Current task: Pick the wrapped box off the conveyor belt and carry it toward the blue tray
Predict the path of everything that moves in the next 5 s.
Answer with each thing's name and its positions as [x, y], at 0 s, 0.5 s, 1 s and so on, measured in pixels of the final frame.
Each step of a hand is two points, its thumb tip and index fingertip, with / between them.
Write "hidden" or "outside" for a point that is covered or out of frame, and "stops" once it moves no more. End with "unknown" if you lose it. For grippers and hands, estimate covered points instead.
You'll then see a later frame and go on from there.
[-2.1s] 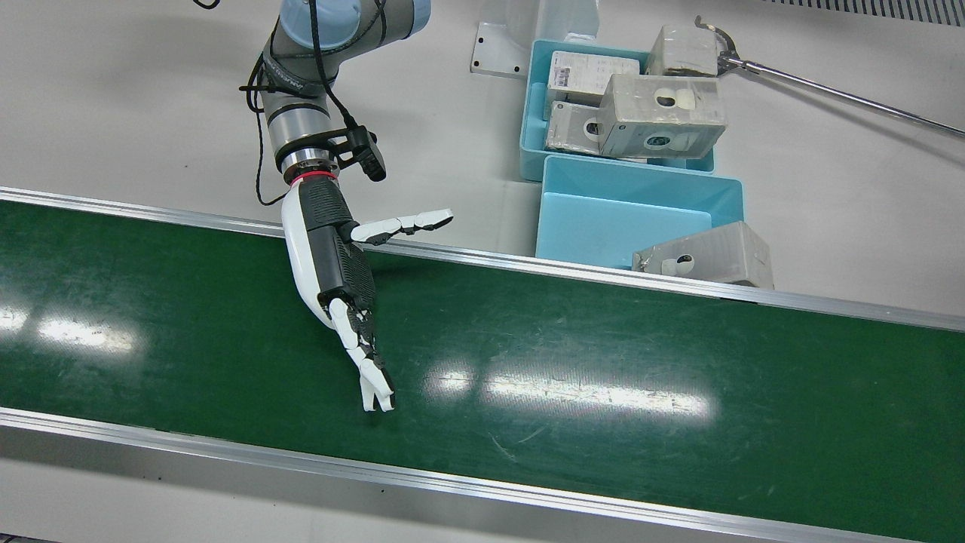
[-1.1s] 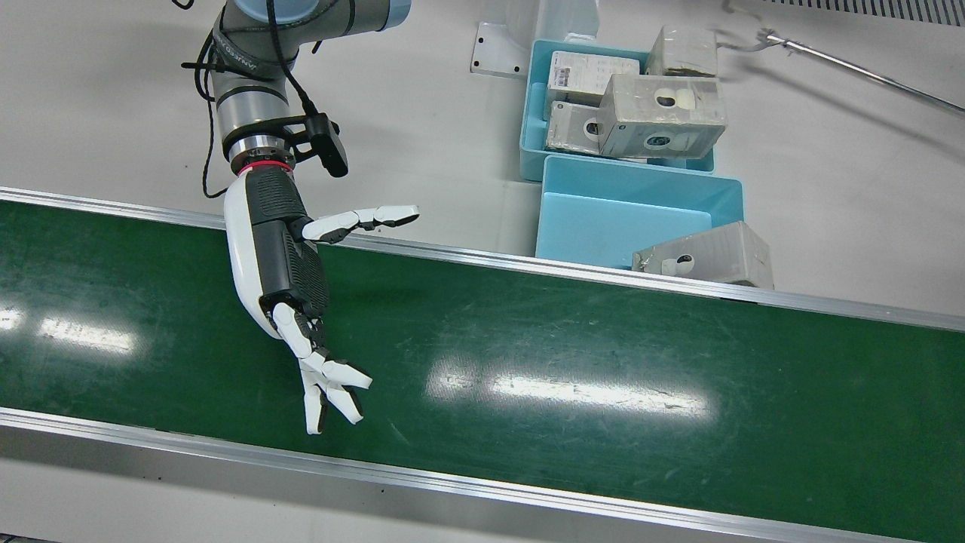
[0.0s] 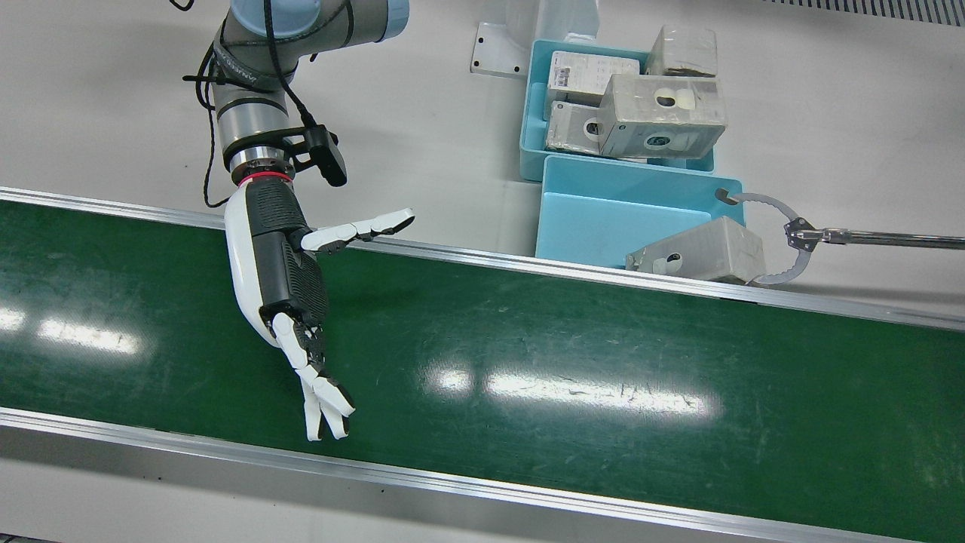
plastic-wrapped white box: hidden hidden hidden [924, 430] [894, 422] [853, 414] [808, 407] [759, 399] [705, 391] [654, 383] [602, 375]
blue plastic tray: [618, 116] [618, 116] [618, 116] [618, 116] [618, 116] [618, 116] [618, 116] [618, 116] [625, 117] [662, 124] [721, 135]
white camera product box: [698, 259] [752, 164] [805, 69] [805, 30] [742, 56] [728, 78] [734, 100] [740, 125] [750, 152] [777, 160] [798, 166]
white box with round blue logo: [662, 116] [662, 116] [662, 116] [663, 117] [664, 119] [662, 120] [658, 121] [657, 122] [666, 123] [704, 129] [733, 133]
metal reacher tool: [837, 237] hidden hidden hidden [863, 9] [862, 35] [860, 71] [857, 101] [853, 119] [861, 136] [867, 148]
five-fingered robot hand: [413, 216]/[353, 410] [412, 215]/[352, 410] [411, 213]/[350, 410] [410, 213]/[349, 410] [409, 213]/[349, 409] [409, 213]/[347, 409] [409, 213]/[346, 410] [408, 212]/[345, 410] [406, 214]/[342, 412] [398, 227]/[330, 420] [391, 237]/[320, 427]

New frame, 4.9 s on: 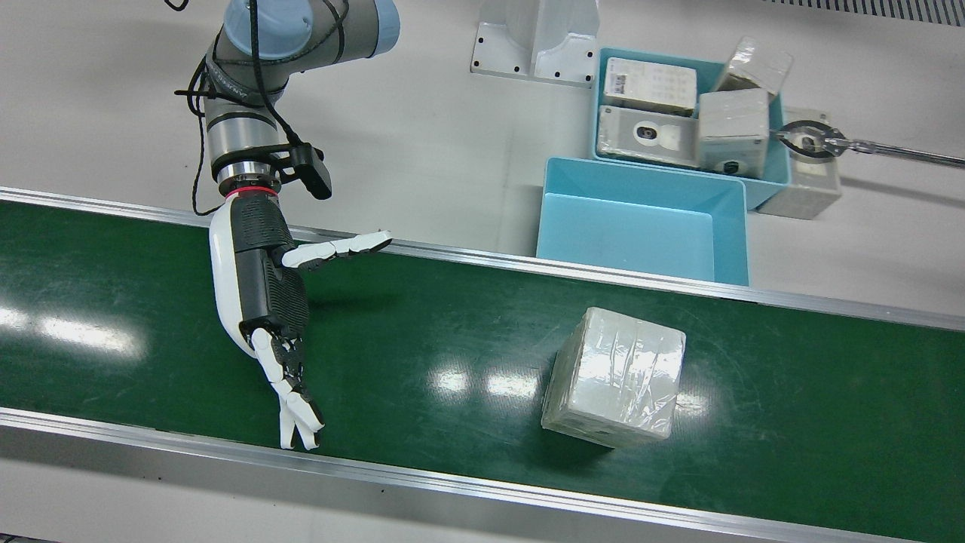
plastic-wrapped white box: [615, 377] [560, 369] [504, 362] [446, 354] [387, 346] [360, 331] [362, 310] [364, 288] [460, 220] [619, 122] [666, 129]
blue plastic tray: [689, 128] [821, 155] [947, 181] [947, 181] [947, 181] [939, 169] [924, 147] [908, 124] [890, 117] [870, 121] [811, 126]
white camera product box: [798, 166] hidden hidden hidden hidden hidden hidden [956, 241] stops
metal reacher tool: [867, 148] hidden hidden hidden [844, 45] [839, 42] [829, 37] [819, 31] hidden hidden hidden
five-fingered robot hand: [392, 237]/[321, 427] [387, 236]/[316, 428] [383, 236]/[310, 428] [379, 240]/[306, 428] [376, 245]/[302, 427] [374, 241]/[308, 414] [375, 229]/[323, 389] [377, 218]/[338, 363] [468, 152]/[447, 302] [622, 52]/[621, 215] [650, 73]/[672, 203]

